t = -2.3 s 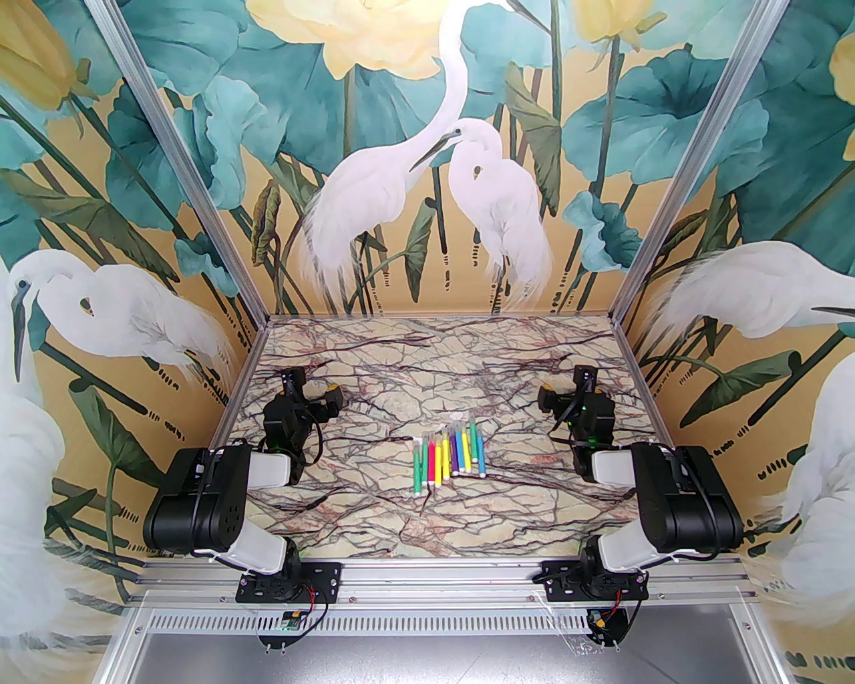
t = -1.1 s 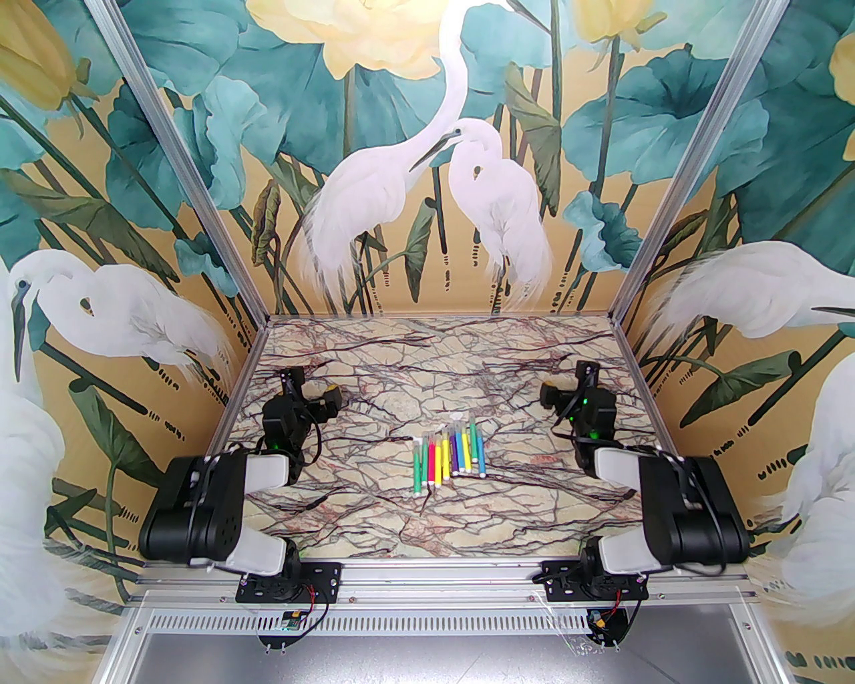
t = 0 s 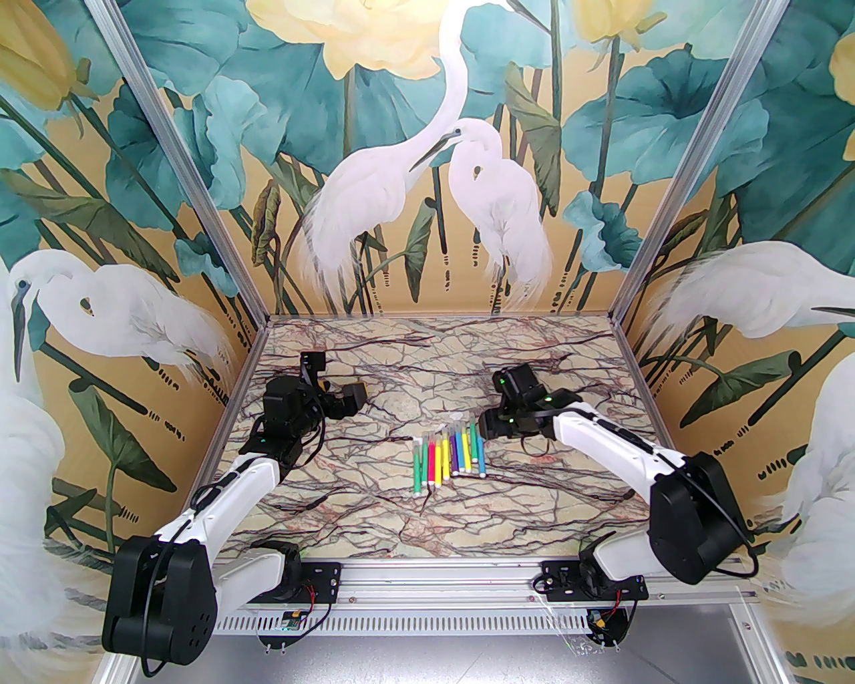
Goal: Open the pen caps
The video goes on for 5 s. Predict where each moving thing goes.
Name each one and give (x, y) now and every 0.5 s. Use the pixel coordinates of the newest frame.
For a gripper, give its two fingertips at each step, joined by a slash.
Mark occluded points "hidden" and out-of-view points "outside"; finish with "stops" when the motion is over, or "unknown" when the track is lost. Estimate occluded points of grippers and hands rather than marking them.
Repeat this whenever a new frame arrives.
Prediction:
blue pen: (481, 453) (481, 453) (481, 453) (488, 450) (488, 450) (490, 450) (489, 438) (480, 424) (475, 418) stops
clear cap of blue pen: (478, 430) hidden hidden hidden hidden hidden hidden (470, 398) (468, 396) stops
left gripper: (363, 386)/(365, 397) (365, 389)/(366, 399) (365, 387)/(366, 398) (365, 387)/(366, 398) (366, 388)/(367, 399) (366, 387)/(367, 398) (378, 381)/(379, 391) (414, 374)/(414, 385) (443, 378)/(443, 389) (464, 385)/(464, 394) (469, 387)/(469, 393)
right gripper: (480, 432)/(484, 422) (473, 448)/(482, 442) (476, 454)/(486, 452) (480, 452)/(492, 449) (483, 451)/(492, 448) (486, 450)/(493, 448) (485, 438)/(492, 436) (477, 428)/(483, 426) (472, 424)/(478, 421) stops

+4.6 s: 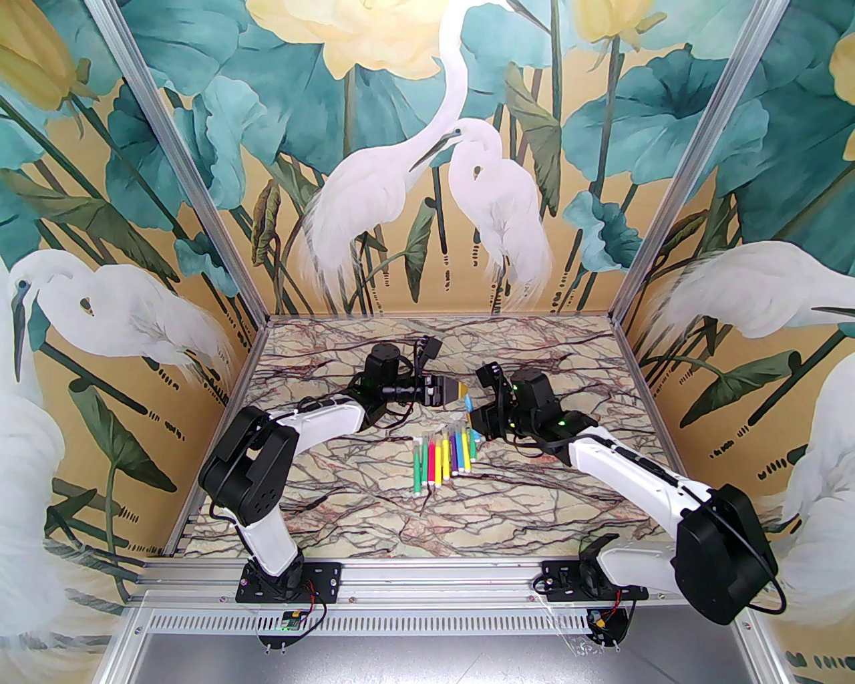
blue pen: (473, 415) (472, 415) (469, 414) (469, 413) (467, 411) (472, 413) (498, 395) (516, 377) (523, 378) (523, 381) (522, 385)
clear cap of blue pen: (466, 393) (466, 391) (466, 390) (465, 388) (461, 384) (434, 361) hidden hidden hidden hidden hidden
left gripper: (466, 385)/(466, 394) (470, 387)/(470, 393) (471, 388)/(471, 393) (471, 387)/(471, 391) (466, 382)/(466, 386) (438, 359)/(438, 363) (391, 355)/(391, 359) (356, 377)/(358, 379) (350, 388)/(353, 390) stops
right gripper: (470, 421)/(476, 418) (469, 421)/(474, 418) (467, 422)/(472, 419) (465, 422)/(471, 419) (464, 420)/(469, 417) (470, 420)/(475, 417) (494, 399)/(500, 396) (512, 379)/(519, 378) (519, 379)/(525, 379) stops

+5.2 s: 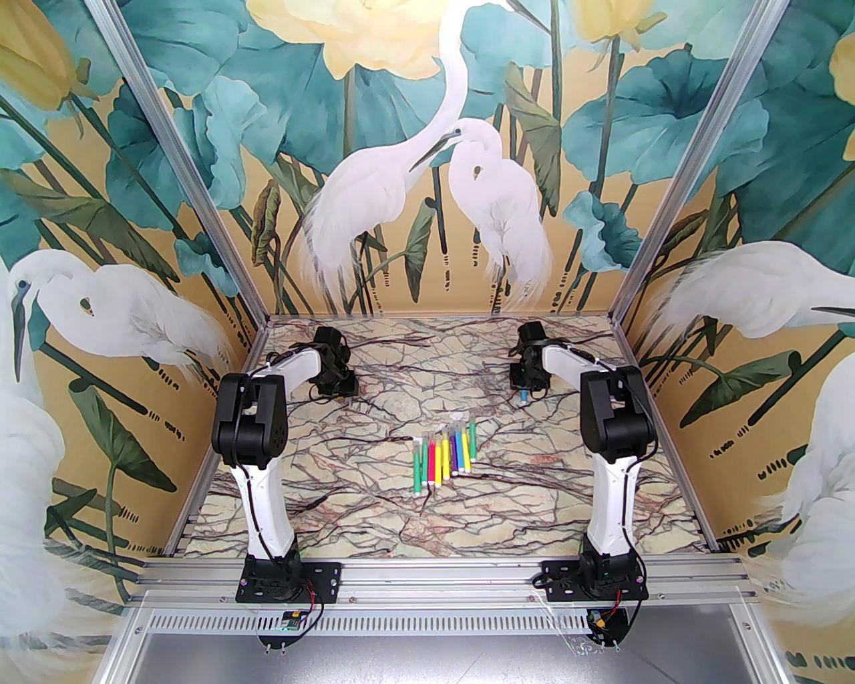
green pen: (473, 440) (473, 440) (473, 440) (473, 440) (473, 440) (476, 440) (477, 440) (480, 438) (472, 429) (460, 420) (457, 418)
clear cap of green pen: (472, 421) (472, 421) (472, 421) hidden hidden hidden hidden hidden hidden (448, 398) (448, 397)
left gripper: (346, 391)/(358, 391) (351, 393)/(362, 390) (359, 386)/(365, 379) (369, 391)/(370, 381) (369, 387)/(369, 377) (367, 387)/(367, 377) (367, 386)/(367, 375) (385, 393)/(385, 382) (415, 392)/(415, 381) (439, 395)/(439, 384) (452, 399)/(452, 391)
right gripper: (514, 385)/(528, 385) (516, 385)/(529, 385) (490, 394)/(501, 393) (468, 430)/(478, 427) (466, 440)/(477, 437) (469, 441)/(481, 438) (473, 441)/(480, 438) (476, 440)/(482, 437) (468, 431)/(474, 428) (457, 424)/(462, 421) (453, 422)/(458, 419)

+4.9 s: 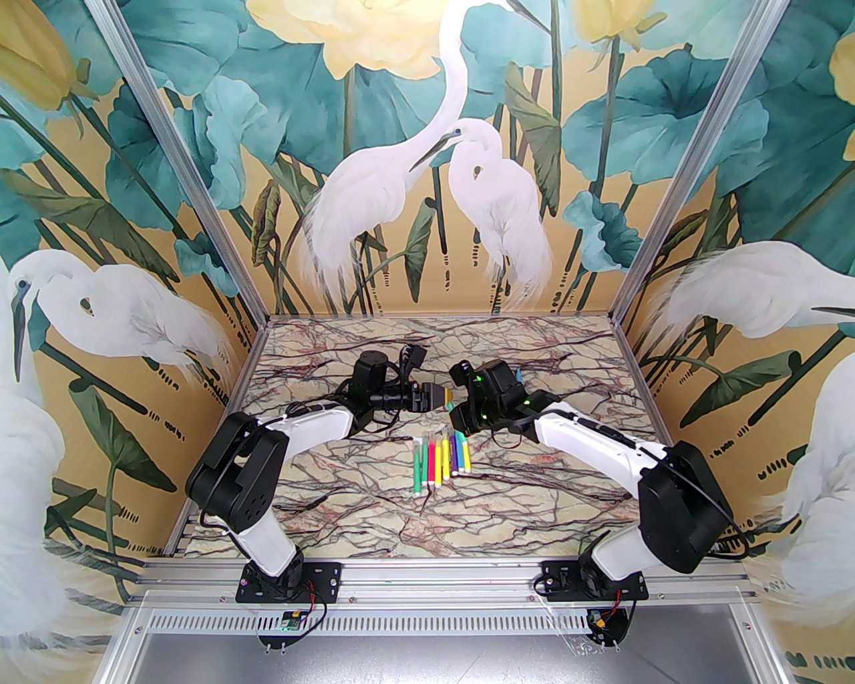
green pen: (457, 418) (456, 418) (456, 417) (457, 417) (458, 417) (459, 423) (461, 432) (469, 434) (502, 407) (534, 381) (535, 381)
clear cap of green pen: (448, 397) (448, 395) (449, 393) (449, 392) (446, 389) (437, 375) (424, 355) (414, 339) hidden hidden hidden
left gripper: (452, 399)/(452, 390) (452, 397)/(452, 393) (453, 393)/(453, 389) (453, 392)/(453, 388) (451, 390)/(451, 386) (442, 377)/(442, 373) (428, 358)/(428, 354) (413, 346)/(413, 342) (394, 368)/(396, 365) (375, 389)/(379, 387) (372, 391)/(375, 390)
right gripper: (453, 422)/(458, 419) (453, 422)/(458, 419) (452, 423)/(457, 421) (454, 425)/(460, 423) (456, 426)/(462, 423) (458, 432)/(464, 429) (460, 441)/(466, 438) (468, 443)/(474, 439) (499, 414)/(505, 411) (530, 385)/(537, 383) (531, 384)/(538, 383)

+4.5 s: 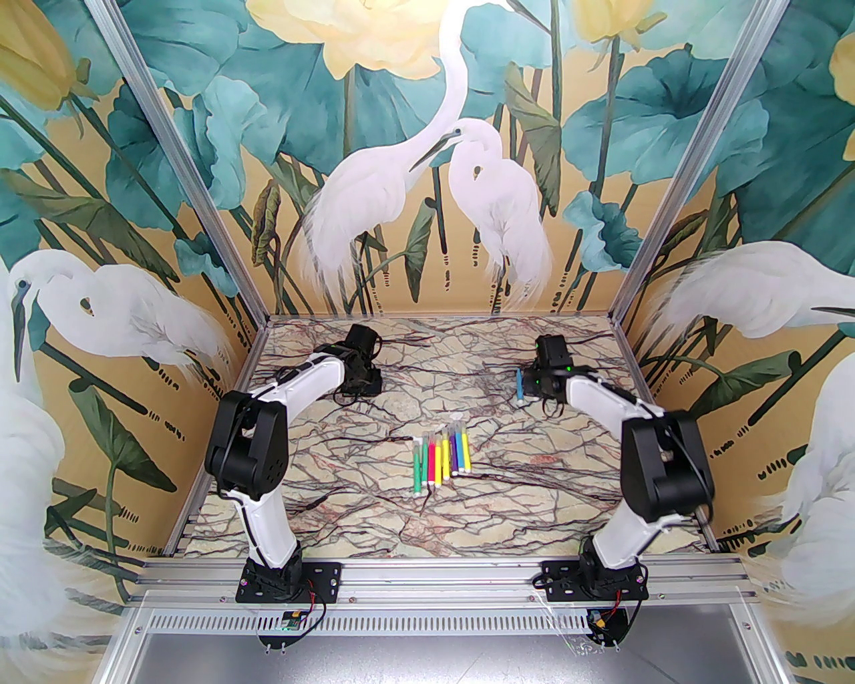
right gripper: (530, 385)/(537, 383) (531, 384)/(538, 383) (531, 384)/(538, 383) (531, 385)/(538, 385) (528, 386)/(539, 386) (527, 381)/(540, 381) (512, 390)/(525, 389) (484, 418)/(494, 415) (464, 440)/(474, 438) (462, 448)/(472, 445) (462, 451)/(474, 447)

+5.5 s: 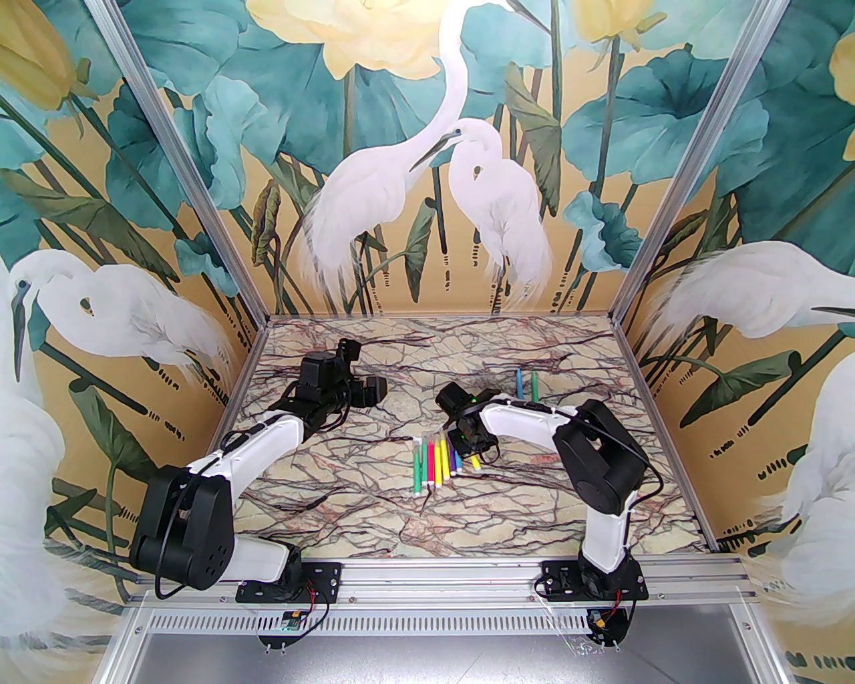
yellow pen: (470, 449) (473, 446) (476, 432) (467, 421) (462, 415) (462, 414) (462, 413) (463, 411) (464, 410) (465, 410) (472, 429)
clear cap of yellow pen: hidden hidden hidden hidden (456, 392) (457, 391) (458, 390) (459, 388) (459, 385) (457, 381) (440, 353)
left gripper: (386, 393)/(387, 382) (387, 393)/(389, 382) (406, 395)/(407, 385) (435, 396)/(435, 386) (453, 396)/(453, 386) (457, 394)/(457, 387) (461, 392)/(461, 387) (464, 389)/(464, 385) (464, 385)/(464, 381) (462, 382)/(462, 378) (444, 354)/(444, 350)
right gripper: (466, 450)/(473, 448) (469, 448)/(476, 445) (472, 433)/(478, 430) (465, 425)/(471, 423) (461, 421)/(466, 418) (460, 421)/(465, 418) (459, 421)/(464, 418) (459, 419)/(464, 416) (460, 417)/(466, 415) (462, 418)/(468, 415) (470, 437)/(476, 434)

